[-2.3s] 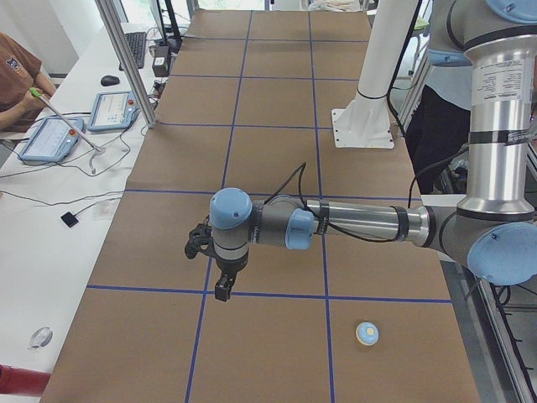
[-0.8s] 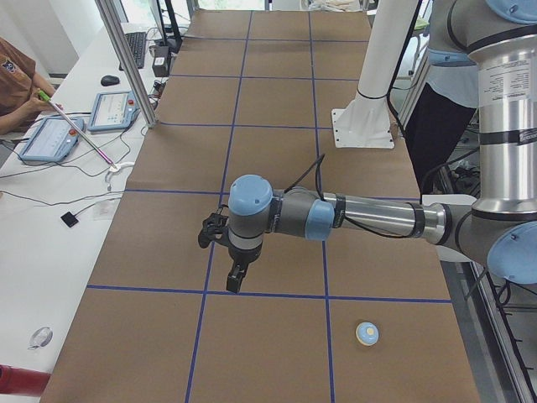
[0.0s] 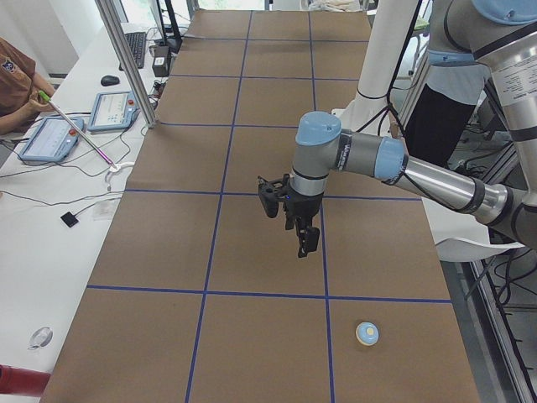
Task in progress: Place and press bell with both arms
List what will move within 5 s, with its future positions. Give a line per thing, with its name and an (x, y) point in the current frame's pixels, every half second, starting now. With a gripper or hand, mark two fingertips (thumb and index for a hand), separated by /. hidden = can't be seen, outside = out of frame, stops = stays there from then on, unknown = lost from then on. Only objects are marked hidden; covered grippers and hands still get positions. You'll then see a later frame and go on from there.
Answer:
hand on the left: (44, 96)/(50, 105) outside outside outside outside outside outside (40, 103)/(45, 102) (36, 108)/(40, 109) (29, 116)/(33, 119) (23, 123)/(26, 128)
hand on the right: outside outside outside outside outside outside outside (13, 113)/(18, 122) (10, 114)/(16, 124) (6, 117)/(12, 128) (3, 119)/(8, 131)
robot's left gripper: (300, 257)/(289, 232) (311, 243)/(288, 228) (334, 253)/(306, 247) (358, 274)/(328, 276) (369, 294)/(338, 300) (371, 304)/(342, 312) (374, 305)/(347, 313) (373, 308)/(347, 317) (375, 319)/(348, 327) (376, 329)/(350, 337) (378, 335)/(351, 343)

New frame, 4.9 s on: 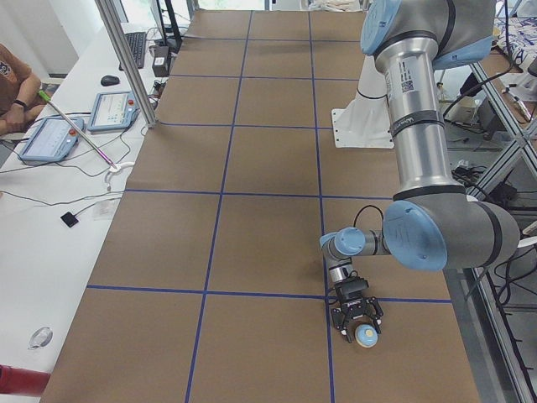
blue call bell: (366, 336) (370, 337) (374, 339) (373, 337) (347, 322) (321, 307) (263, 272) (212, 231) (200, 182) (221, 148) (241, 115)
robot's left gripper: (378, 335)/(351, 343) (378, 337)/(357, 343) (381, 340)/(362, 346) (391, 341)/(369, 346) (386, 329)/(365, 335) (337, 312)/(316, 314) (270, 286)/(251, 284) (213, 241)/(200, 235) (201, 186)/(194, 177) (215, 138)/(215, 127) (237, 118)/(241, 108)

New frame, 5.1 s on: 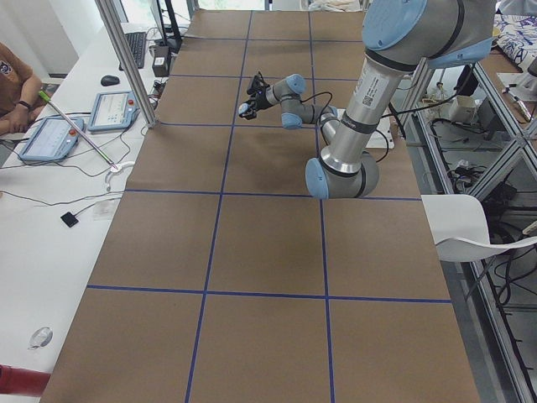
blue call bell: (245, 109) (253, 108) (254, 108) (254, 108) (253, 108) (253, 109) (253, 109) (254, 113) (255, 117) stops
robot's left gripper: (240, 116)/(243, 106) (248, 114)/(252, 105) (249, 112)/(253, 104) (248, 110)/(253, 102) (247, 114)/(252, 107) (247, 116)/(252, 108) (248, 114)/(252, 106) (248, 115)/(254, 104) (247, 107)/(254, 95) (222, 114)/(230, 102) (186, 159)/(197, 148)
robot's right gripper: (271, 6)/outside (271, 6)/outside (270, 6)/(272, 0) (271, 7)/(272, 0) (271, 7)/(272, 1) (271, 7)/(272, 1) (271, 7)/(272, 1) (271, 7)/(272, 1) (270, 7)/(271, 1) (266, 7)/(267, 1) (254, 10)/(255, 4)

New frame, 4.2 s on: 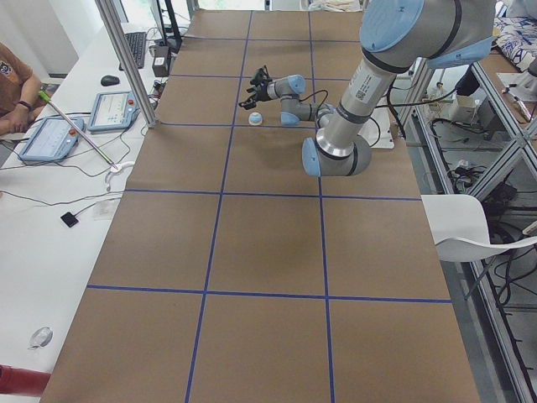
robot's left gripper: (239, 105)/(247, 92) (205, 131)/(214, 119) (172, 185)/(186, 173) (159, 226)/(173, 207) (147, 254)/(164, 231) (161, 286)/(177, 260) (171, 296)/(185, 270) stops
robot's right gripper: (269, 7)/(270, 1) (261, 6)/(262, 1) (248, 17)/(250, 11) (245, 36)/(246, 30) (247, 53)/(249, 50) (253, 68)/(253, 68) (255, 83)/(255, 83) (253, 103)/(253, 103) (253, 109)/(253, 109) (254, 113)/(254, 113) (255, 115)/(255, 115)

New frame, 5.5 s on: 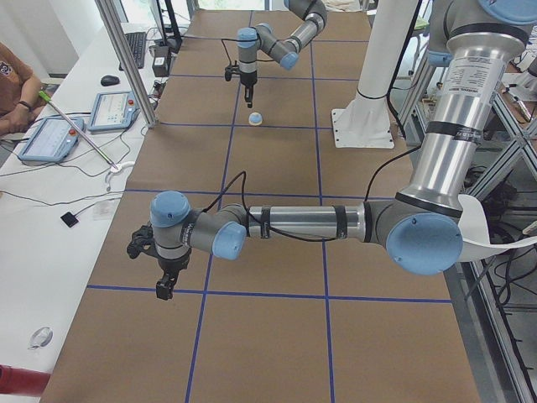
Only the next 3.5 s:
robot's left gripper: (169, 296)/(183, 269) (168, 294)/(182, 268) (166, 297)/(184, 271) (192, 296)/(208, 269) (217, 305)/(231, 277) (235, 306)/(247, 277) (239, 306)/(250, 277) (243, 309)/(254, 280)
robot's right gripper: (249, 108)/(249, 108) (246, 85)/(248, 82) (254, 62)/(254, 53) (256, 45)/(257, 35) (261, 19)/(261, 12) (268, 12)/(268, 5) (272, 14)/(272, 7) (272, 14)/(273, 7)

